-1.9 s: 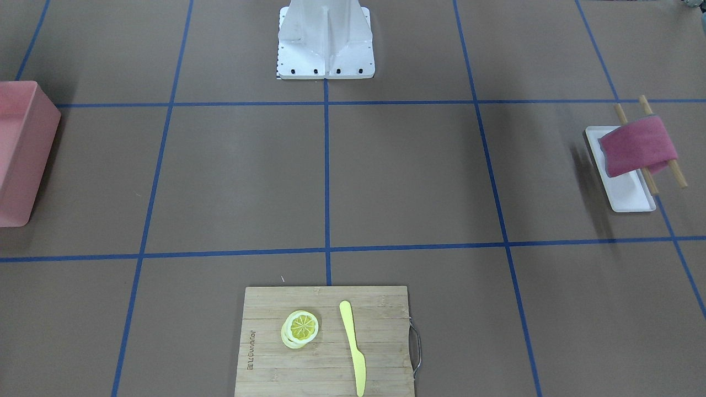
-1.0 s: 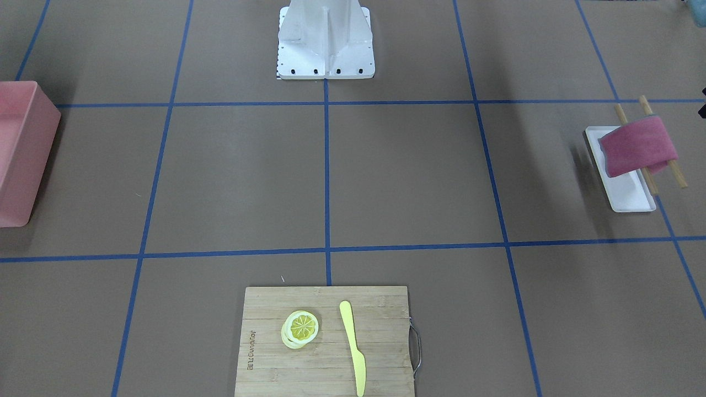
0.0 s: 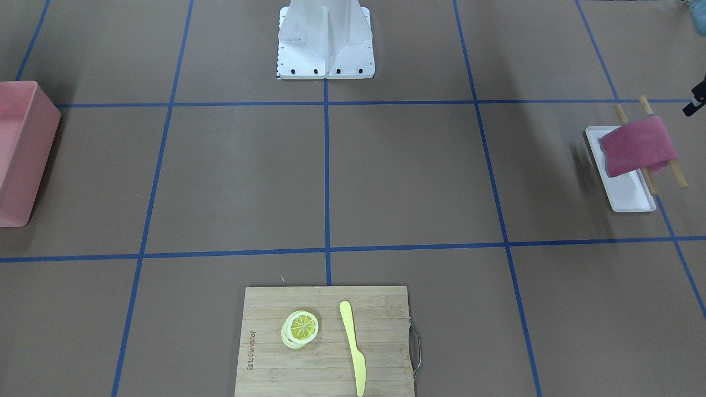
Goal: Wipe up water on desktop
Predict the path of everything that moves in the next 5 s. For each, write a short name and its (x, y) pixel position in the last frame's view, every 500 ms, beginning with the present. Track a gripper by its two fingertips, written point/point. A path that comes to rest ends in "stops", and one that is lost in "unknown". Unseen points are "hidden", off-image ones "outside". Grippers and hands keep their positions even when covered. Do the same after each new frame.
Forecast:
robot's left gripper: outside/(686, 114) outside/(689, 125) outside/(679, 131) (696, 139)/(669, 137) (690, 142)/(664, 140) (683, 143)/(660, 141) (677, 144)/(658, 142) (673, 144)/(656, 142) (665, 144)/(661, 144) (659, 140)/(657, 140) (647, 134)/(646, 134)

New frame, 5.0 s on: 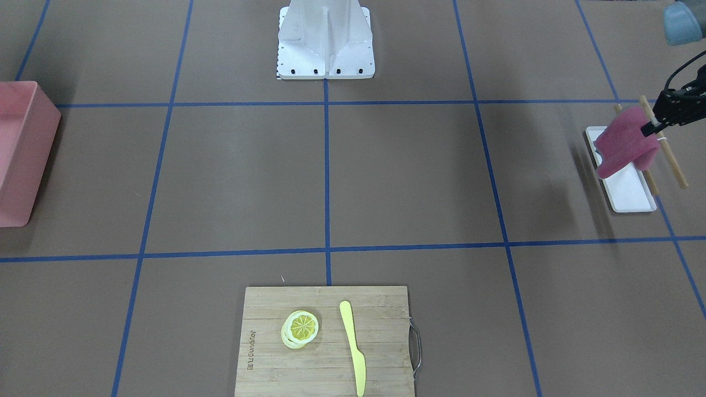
pink cloth: (625, 141) (507, 140) (389, 139) (301, 140) (258, 141) (250, 135) (242, 128) (240, 123) (247, 120) (252, 119) (237, 130)
robot's left gripper: (643, 134)/(642, 134) (534, 137)/(533, 137) (378, 129)/(376, 129) (296, 123)/(294, 123) (260, 126)/(259, 127) (249, 117)/(248, 118) (242, 108)/(241, 109) (242, 107)/(240, 108) (255, 108)/(243, 112) (373, 101)/(345, 113) (488, 131)/(459, 140)
robot's right gripper: outside outside (73, 123)/(30, 154) (182, 104)/(145, 139) (243, 87)/(210, 120) (251, 89)/(217, 120) (254, 93)/(222, 120) (243, 107)/(235, 114) (238, 109)/(235, 111) (256, 112)/(253, 113) (283, 113)/(280, 114)

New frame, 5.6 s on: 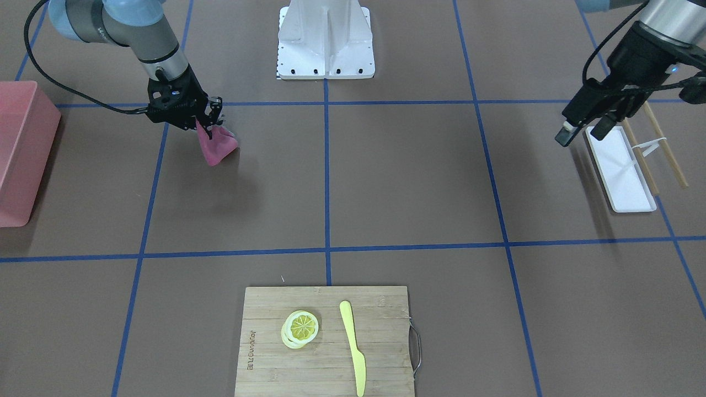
pink cloth: (217, 143) (261, 140) (278, 140) (226, 151) (223, 153) (259, 146) (230, 150) (119, 144) (8, 136) hidden hidden
robot's left gripper: (592, 139)/(559, 144) (651, 135)/(614, 137) (668, 135)/(630, 137) (689, 133)/(649, 134) (700, 129)/(660, 130) outside/(670, 129) outside/(677, 128) outside/(684, 126) outside/(688, 129) outside/(697, 130) outside
robot's right gripper: (213, 137)/(210, 138) (251, 136)/(249, 137) (301, 128)/(299, 128) (233, 141)/(230, 141) (189, 151)/(186, 151) (262, 137)/(259, 137) (248, 142)/(245, 142) (116, 139)/(113, 139) outside outside outside

